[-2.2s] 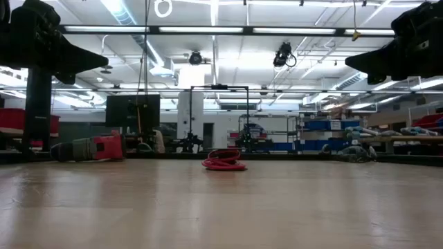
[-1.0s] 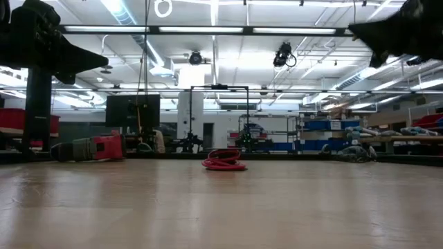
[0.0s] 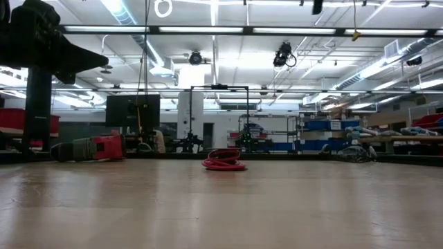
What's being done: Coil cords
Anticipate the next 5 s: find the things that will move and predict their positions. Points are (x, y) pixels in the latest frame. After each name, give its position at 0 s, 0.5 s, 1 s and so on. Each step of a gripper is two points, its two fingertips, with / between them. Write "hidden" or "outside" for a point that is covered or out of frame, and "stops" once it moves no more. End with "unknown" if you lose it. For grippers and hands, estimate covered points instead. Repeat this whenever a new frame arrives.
left gripper: (109, 61)/(105, 62) (98, 1)/(95, 3) outside outside outside outside outside outside outside outside outside
right gripper: outside (235, 48)/(237, 50) (226, 52)/(229, 54) (228, 73)/(230, 72) (230, 95)/(230, 91) (231, 116)/(229, 110) (230, 135)/(225, 130) (229, 149)/(224, 144) (229, 159)/(224, 154) (229, 160)/(224, 156) (228, 156)/(224, 152)

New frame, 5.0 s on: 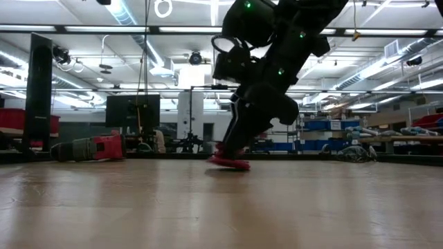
black spool: (229, 155) (208, 86) (237, 132) (244, 147) (243, 147) (242, 146) (240, 143) (219, 81) (209, 3) hidden hidden
red cord: (229, 158) (211, 88) (228, 127) (230, 144) (228, 147) (228, 146) (230, 141) (211, 80) (203, 2) hidden hidden
left gripper: outside (154, 7)/(150, 10) (162, 20)/(159, 24) (165, 21)/(162, 26) (167, 21)/(163, 25) (167, 21)/(164, 25) (167, 21)/(164, 26) (170, 26)/(166, 30) (170, 21)/(167, 26) outside outside
right gripper: (228, 156)/(224, 152) (215, 75)/(212, 71) outside outside (276, 117)/(261, 112) (259, 141)/(251, 137) (262, 135)/(258, 131) (242, 74)/(238, 69) outside outside outside

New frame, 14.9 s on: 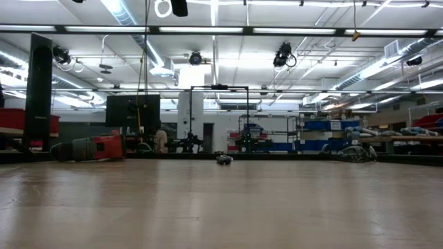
red cord: hidden hidden hidden hidden hidden (225, 2) (225, 2) (226, 1) hidden hidden (211, 7)

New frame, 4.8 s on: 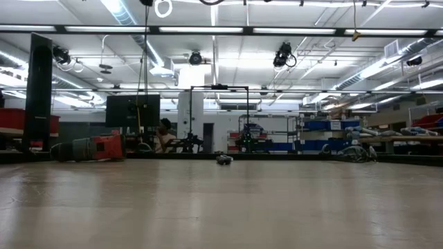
black spool: hidden hidden hidden hidden (225, 5) (224, 1) hidden hidden hidden (217, 0) (219, 0)
red cord: (211, 1) (211, 15) (221, 37) (209, 36) (199, 31) (198, 30) (202, 43) (206, 56) (210, 67) (209, 71) (207, 77)
left gripper: outside (199, 31)/(197, 36) (199, 39)/(196, 44) (184, 32)/(182, 37) (173, 23)/(170, 28) (170, 25)/(167, 30) (175, 41)/(172, 46) (180, 57)/(177, 62) (184, 70)/(181, 75) (183, 71)/(179, 77) (180, 79)/(176, 84)

